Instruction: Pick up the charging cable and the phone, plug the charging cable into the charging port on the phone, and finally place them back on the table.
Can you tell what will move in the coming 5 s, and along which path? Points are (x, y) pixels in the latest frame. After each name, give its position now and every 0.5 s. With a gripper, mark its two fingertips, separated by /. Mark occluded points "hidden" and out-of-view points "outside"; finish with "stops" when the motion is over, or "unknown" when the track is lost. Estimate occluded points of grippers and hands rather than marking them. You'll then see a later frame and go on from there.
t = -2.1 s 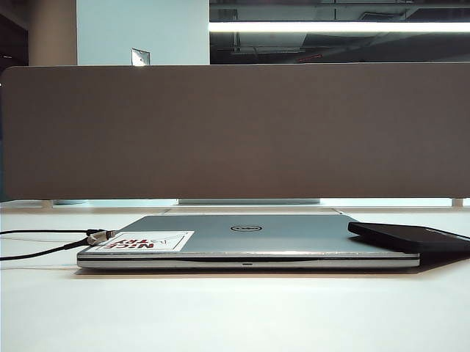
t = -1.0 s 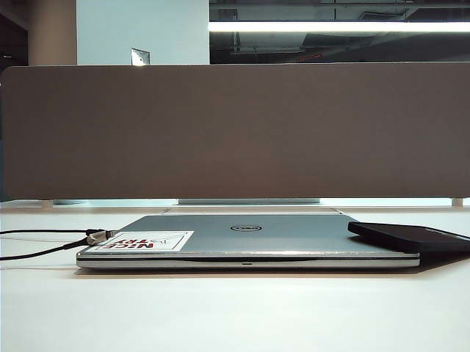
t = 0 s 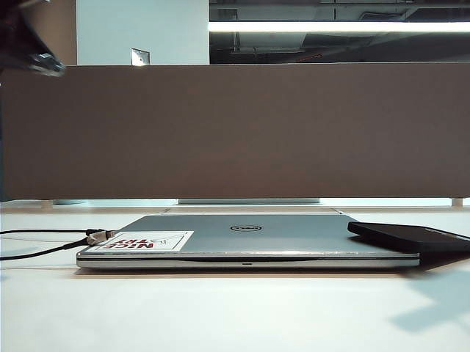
robot's left gripper: (61, 71)/(63, 71) (64, 113)/(66, 114) (48, 166)/(50, 167) (40, 156)/(56, 190) (55, 201)/(65, 238) (61, 222)/(71, 259) (65, 220)/(76, 258) (65, 224)/(76, 262) stops

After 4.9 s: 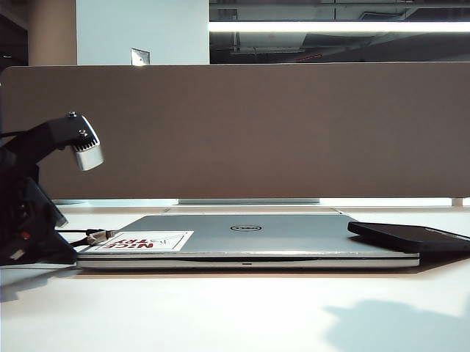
black charging cable with silver plug: (60, 249) (60, 247) (66, 236) (78, 169) (95, 162) (97, 196) (105, 219) (108, 213) stops
robot's left gripper: (66, 224)/(77, 262) (71, 230)/(81, 260) (89, 238)/(91, 241) (108, 137)/(111, 137) (149, 131)/(152, 130) (157, 171)/(161, 170) (167, 193)/(171, 193) (172, 184)/(175, 183) stops
robot's right gripper: outside outside outside outside outside outside (455, 140)/outside (431, 169)/outside (434, 177)/outside (427, 195)/(467, 248) (422, 208)/(462, 262)

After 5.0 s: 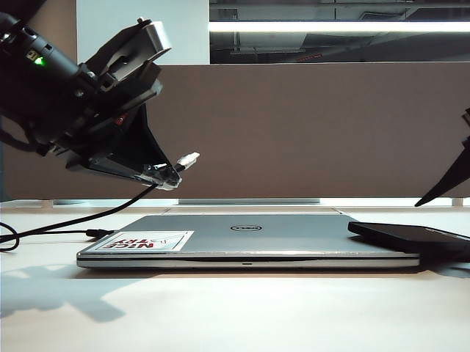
black smartphone: (413, 237) (410, 234) (408, 232) (412, 232) (413, 232) (403, 227) (400, 225) (401, 225) (403, 225) (398, 224) (403, 219)
robot's right gripper: (422, 208)/(462, 262) (412, 207)/(446, 259) (410, 206)/(443, 258) (415, 205)/(447, 258) (417, 207)/(450, 257) (421, 214)/(445, 250) (427, 221)/(441, 243) (431, 224)/(445, 244) (436, 225)/(450, 244) (441, 232)/(444, 236) (443, 220)/(446, 223)

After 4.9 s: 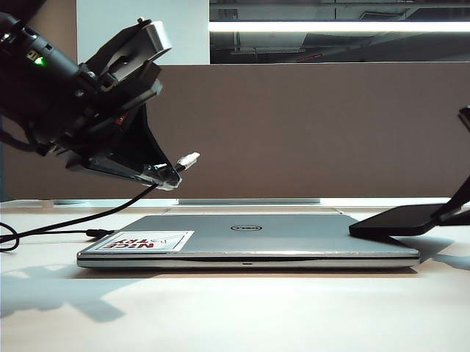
black smartphone: (402, 220) (409, 210) (417, 181) (443, 183) (462, 198) (469, 221) (469, 232) (469, 239) (469, 238) (390, 164) (321, 141)
black charging cable with silver plug: (108, 213) (108, 213) (108, 213) (108, 213) (108, 213) (108, 213) (108, 213) (108, 213) (108, 213) (119, 247) (125, 278)
robot's left gripper: (172, 183)/(176, 182) (172, 183)/(176, 182) (172, 183)/(176, 182) (172, 183)/(176, 182) (172, 183)/(176, 182) (173, 183)/(176, 182) (172, 183)/(176, 182) (172, 183)/(176, 182) (172, 183)/(176, 182) (193, 201)/(197, 200) (199, 260)/(204, 258)
robot's right gripper: (443, 224)/(446, 227) (448, 205)/(451, 208) (447, 159)/(451, 162) outside outside outside outside outside outside (417, 171)/(422, 173) (304, 136)/(306, 139)

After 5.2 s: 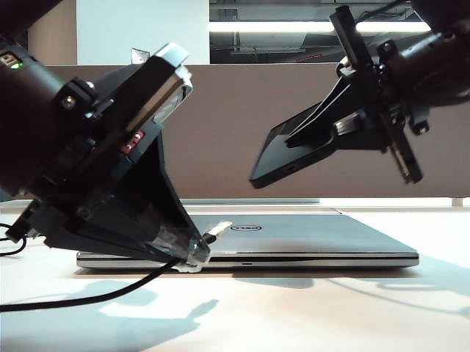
black smartphone: (297, 145) (278, 156) (270, 162) (268, 165) (267, 168) (267, 169) (266, 168) (265, 167) (269, 168) (273, 168) (273, 167)
black charging cable with silver plug: (126, 289) (134, 286) (136, 271) (137, 270) (139, 269) (139, 264) (140, 257) stops
robot's left gripper: (201, 262)/(206, 259) (225, 247)/(230, 243) (242, 229)/(247, 225) (249, 224)/(253, 219) (249, 224)/(254, 219) (250, 224)/(254, 219) (255, 211)/(259, 206) stops
robot's right gripper: (288, 142)/(291, 146) (273, 154)/(275, 158) (266, 159)/(267, 163) (267, 164)/(269, 168) (261, 166)/(263, 170) (262, 166)/(263, 171) (260, 165)/(262, 169) (258, 165)/(260, 169) (268, 166)/(270, 169) stops

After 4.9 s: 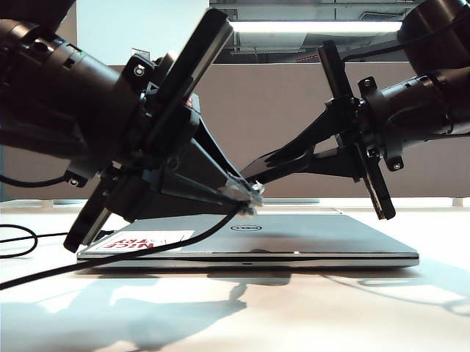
black smartphone: (273, 167) (274, 168) (273, 169) (270, 169) (265, 165) (266, 161) (271, 164) (308, 163) (394, 157) (438, 165) (436, 195)
black charging cable with silver plug: (140, 254) (140, 254) (141, 254) (142, 257) (143, 262) (143, 261) (148, 270) (170, 280) (213, 273) (236, 291) (239, 306)
robot's left gripper: (255, 209)/(260, 204) (256, 209)/(260, 204) (256, 209)/(260, 204) (258, 203)/(263, 198) (257, 211)/(262, 206) (258, 211)/(262, 205) (259, 212)/(263, 207) (246, 188)/(278, 143) (231, 88)/(235, 84) (205, 48)/(208, 45) (198, 62)/(201, 59)
robot's right gripper: (268, 163)/(269, 167) (269, 165)/(270, 169) (267, 166)/(268, 171) (265, 166)/(267, 170) (255, 163)/(256, 167) (256, 161)/(258, 165) (258, 163)/(260, 167) (284, 152)/(285, 156) (389, 145)/(391, 148) (440, 151)/(442, 153) (437, 201)/(440, 203)

